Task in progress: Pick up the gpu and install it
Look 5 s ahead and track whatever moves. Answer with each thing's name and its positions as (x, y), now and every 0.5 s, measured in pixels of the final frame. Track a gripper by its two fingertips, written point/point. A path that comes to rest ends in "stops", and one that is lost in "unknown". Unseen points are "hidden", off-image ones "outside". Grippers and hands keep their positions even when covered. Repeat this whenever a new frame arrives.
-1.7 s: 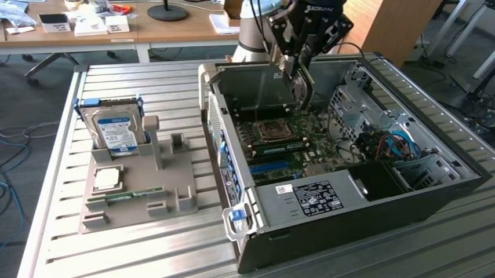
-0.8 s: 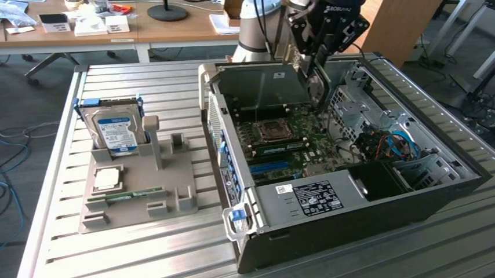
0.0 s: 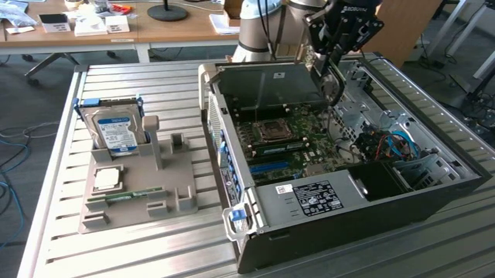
green graphics card with black fan: (325, 74) (334, 72) (343, 71) (351, 70) (357, 69) (359, 68) stops
gripper: (330, 68)/(321, 68) (340, 67)/(331, 67) (349, 66)/(341, 66) (358, 65)/(350, 65) (364, 64)/(356, 65) (368, 64)/(360, 64) (371, 63)/(363, 64) (371, 64)/(363, 65) (370, 66)/(362, 67) stops

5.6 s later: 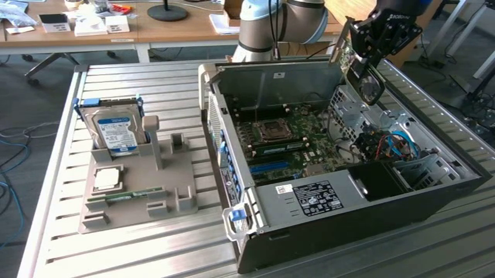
green graphics card with black fan: (361, 71) (361, 71) (361, 71) (360, 71) (359, 72) (358, 72) (356, 73) (355, 73) (353, 74) stops

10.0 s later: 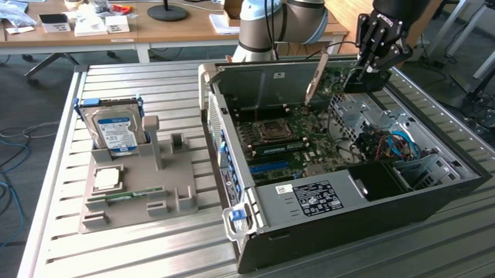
green graphics card with black fan: (349, 78) (349, 78) (348, 78) (345, 78) (343, 79) (341, 81) (340, 83) (338, 85) (336, 87) stops
gripper: (360, 72)/(364, 77) (360, 71)/(364, 77) (359, 71)/(363, 77) (357, 71)/(361, 77) (354, 72)/(358, 77) (353, 74)/(357, 80) (352, 77)/(355, 83) (351, 77)/(355, 83) (348, 79)/(352, 85) (344, 82)/(348, 88) (344, 82)/(347, 88)

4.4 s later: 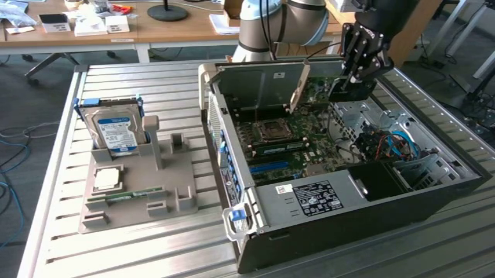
green graphics card with black fan: (334, 88) (333, 88) (332, 89) (332, 89) (332, 90) (331, 90) (329, 93) (327, 95) (325, 97) (323, 99) (321, 101)
gripper: (345, 81)/(348, 87) (344, 82)/(347, 88) (344, 82)/(347, 88) (344, 82)/(347, 88) (343, 83)/(347, 89) (342, 84)/(346, 90) (340, 86)/(344, 92) (336, 88)/(340, 94) (334, 90)/(337, 96) (333, 93)/(337, 99) (331, 95)/(335, 102)

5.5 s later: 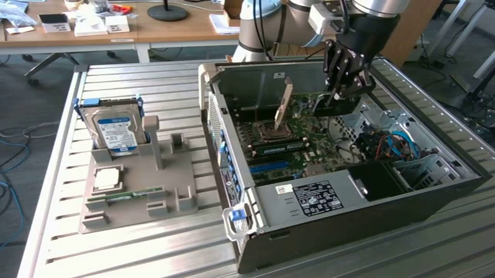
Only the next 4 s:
green graphics card with black fan: (319, 103) (318, 104) (316, 105) (314, 105) (312, 106) (312, 106) stops
gripper: (329, 97)/(332, 104) (329, 98)/(332, 104) (326, 98)/(329, 104) (323, 99)/(327, 105) (322, 99)/(326, 105) stops

